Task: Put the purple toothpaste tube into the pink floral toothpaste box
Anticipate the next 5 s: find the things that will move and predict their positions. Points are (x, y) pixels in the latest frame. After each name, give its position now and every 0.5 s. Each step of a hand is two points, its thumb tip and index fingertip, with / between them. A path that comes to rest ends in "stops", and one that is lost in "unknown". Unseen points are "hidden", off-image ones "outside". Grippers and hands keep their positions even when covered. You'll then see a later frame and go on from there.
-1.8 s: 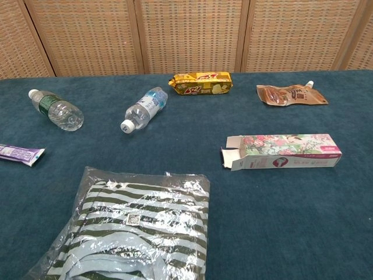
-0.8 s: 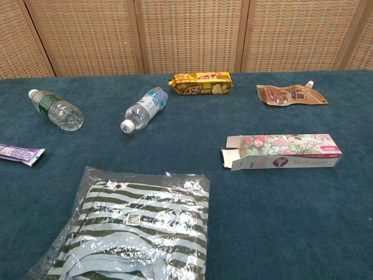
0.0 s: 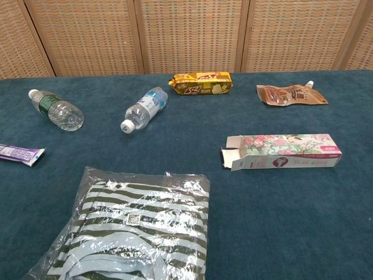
purple toothpaste tube: (4, 152) (4, 152) (4, 152) (5, 152) (9, 130) (5, 79) (2, 49) (4, 61) (9, 70) (16, 79) (18, 75)
left robot hand: outside outside outside outside (0, 144)/(2, 124) (0, 105)/(1, 80) outside (0, 80)/(0, 53) (2, 88)/(4, 63) (9, 96)/(8, 72) (12, 92)/(11, 68)
right robot hand: outside outside outside outside outside outside (358, 153)/(324, 90) (296, 171)/(261, 109) (286, 169)/(260, 118) (294, 170)/(277, 136) (291, 168)/(281, 138)

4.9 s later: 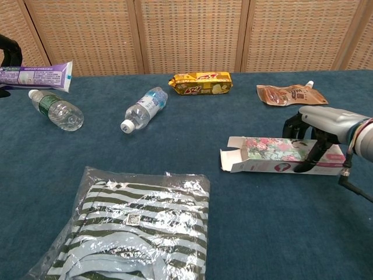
purple toothpaste tube: (15, 77) (28, 69) (46, 73) (67, 84) (95, 102) (101, 107) (108, 107) (125, 112) (143, 114) (160, 105) (167, 96)
pink floral toothpaste box: (286, 156) (266, 145) (245, 142) (235, 144) (225, 141) (226, 141) (226, 141) (223, 138) (220, 135) (214, 129) (210, 125)
left robot hand: (10, 94)/(9, 70) (18, 86)/(20, 60) (18, 84)/(35, 59) (36, 93)/(55, 70) (63, 110)/(82, 86) (68, 114)/(86, 91) (77, 114)/(94, 91) (94, 120)/(111, 96) (111, 122)/(126, 98) (127, 111)/(142, 87) (138, 97)/(153, 74)
right robot hand: (294, 170)/(284, 141) (275, 163)/(268, 128) (257, 163)/(249, 125) (248, 164)/(240, 127) (239, 161)/(231, 124) (240, 161)/(232, 124) (239, 161)/(231, 124) (236, 159)/(229, 121) (234, 157)/(228, 118) (229, 155)/(225, 115) (225, 152)/(222, 111)

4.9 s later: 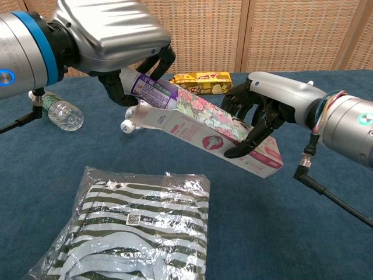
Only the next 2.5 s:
purple toothpaste tube: (168, 101) (171, 81) (192, 82) hidden hidden hidden
pink floral toothpaste box: (210, 128) (215, 116) (235, 102) (268, 98) (325, 134) (345, 164)
left robot hand: (138, 103)/(152, 80) (140, 74)/(161, 48) (138, 50)/(185, 10) (122, 44)/(163, 1) (76, 62)/(114, 5) (31, 79)/(65, 13)
right robot hand: (224, 155)/(222, 114) (228, 141)/(227, 101) (245, 125)/(249, 87) (275, 119)/(281, 84) (334, 154)/(331, 117) (358, 185)/(352, 148)

